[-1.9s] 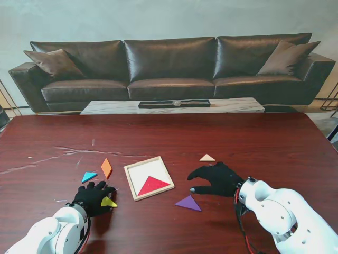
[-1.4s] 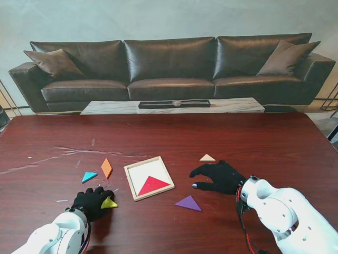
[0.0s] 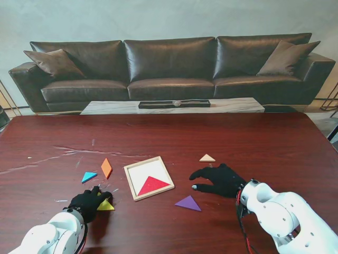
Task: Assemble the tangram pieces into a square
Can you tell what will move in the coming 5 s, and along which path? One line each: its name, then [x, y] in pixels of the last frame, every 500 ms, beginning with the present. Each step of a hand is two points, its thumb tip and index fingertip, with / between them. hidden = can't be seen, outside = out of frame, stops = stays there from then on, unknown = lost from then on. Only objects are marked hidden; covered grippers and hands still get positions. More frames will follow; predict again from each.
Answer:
large yellow triangle: [101, 204] [104, 202] [105, 200] [105, 199] [104, 198] [103, 197] [102, 197] [100, 197] [94, 197] [87, 197] [88, 194]
left robot hand: [96, 212]/[111, 197] [98, 208]/[111, 195] [99, 207]/[111, 192] [100, 206]/[111, 190] [101, 204]/[111, 188] [103, 203]/[111, 188] [103, 203]/[110, 188] [104, 203]/[113, 190] [106, 204]/[115, 194] [107, 204]/[116, 198] [107, 205]/[114, 199]

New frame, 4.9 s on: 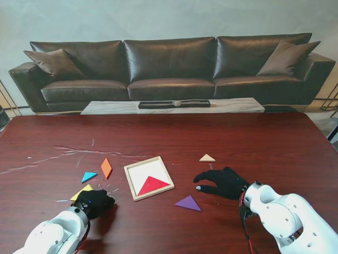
large yellow triangle: [86, 196] [96, 185] [110, 173] [126, 166] [135, 169] [138, 174] [140, 180] [141, 181] [142, 178] stops
left robot hand: [106, 206]/[114, 202] [112, 197]/[118, 191] [119, 184]/[125, 177] [133, 176]/[139, 170] [145, 180]/[151, 175] [149, 185]/[155, 180] [149, 197]/[155, 192] [146, 203]/[154, 197] [141, 203]/[152, 195] [146, 196]/[155, 187] [146, 192]/[153, 181]

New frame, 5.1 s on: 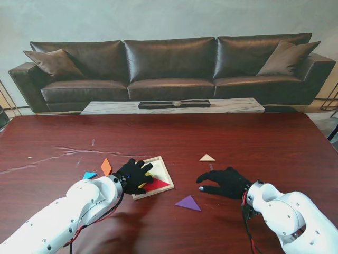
left robot hand: [146, 192]/[153, 180] [143, 190]/[151, 178] [146, 188]/[153, 177] [149, 188]/[156, 176] [149, 188]/[156, 174] [149, 188]/[155, 172] [147, 189]/[153, 172] [145, 186]/[152, 170] [141, 185]/[147, 167] [132, 190]/[135, 170] [122, 192]/[122, 172]
right robot hand: [200, 188]/[197, 182] [200, 189]/[196, 183] [200, 189]/[198, 183] [200, 189]/[198, 183] [200, 189]/[198, 183] [201, 189]/[198, 184] [201, 190]/[198, 184] [199, 190]/[196, 184] [195, 188]/[190, 180] [190, 185]/[182, 170] [190, 180]/[179, 162]

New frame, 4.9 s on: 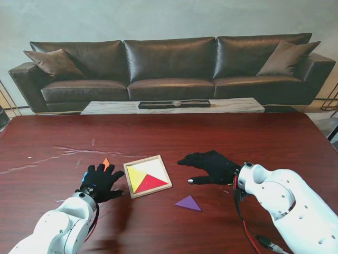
left robot hand: [124, 193]/[124, 173] [117, 189]/[116, 169] [125, 189]/[123, 169] [129, 191]/[128, 170] [131, 192]/[131, 172] [133, 195]/[133, 173] [132, 196]/[133, 174] [130, 197]/[131, 174] stops
right robot hand: [189, 181]/[178, 162] [194, 178]/[183, 159] [198, 180]/[190, 161] [195, 196]/[190, 176] [188, 207]/[185, 186] [181, 215]/[179, 193] [182, 214]/[179, 193] [189, 211]/[179, 192] [188, 208]/[178, 191] [188, 208]/[178, 191] [189, 211]/[180, 194]

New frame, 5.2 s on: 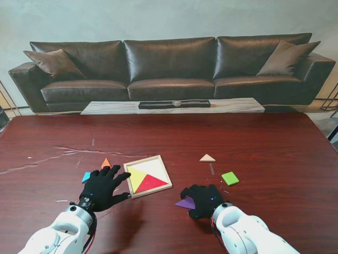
purple triangle: [189, 204] [188, 203] [188, 200] [189, 197] [190, 195] [191, 192] [192, 190] [192, 189] [193, 189] stops
right robot hand: [190, 213]/[182, 196] [189, 211]/[181, 196] [189, 209]/[179, 195] [190, 207]/[177, 194] [194, 206]/[178, 194] [195, 203]/[180, 191] [196, 200]/[182, 189] [197, 199]/[182, 189] [197, 199]/[183, 189] [198, 199]/[185, 189] [199, 199]/[187, 190]

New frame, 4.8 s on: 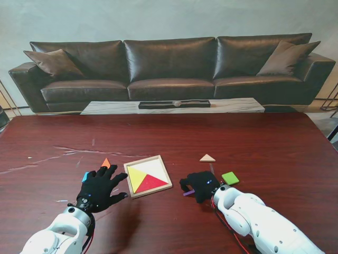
purple triangle: [195, 191] [195, 192] [194, 191] [193, 189] [189, 184] [178, 173] [166, 166] [159, 164] [157, 164] stops
right robot hand: [199, 199]/[186, 190] [199, 199]/[187, 190] [197, 197]/[187, 190] [196, 195]/[187, 188] [193, 190]/[184, 182] [182, 179]/[174, 170] [168, 171]/[161, 162] [159, 169]/[155, 160] [157, 168]/[154, 160] stops

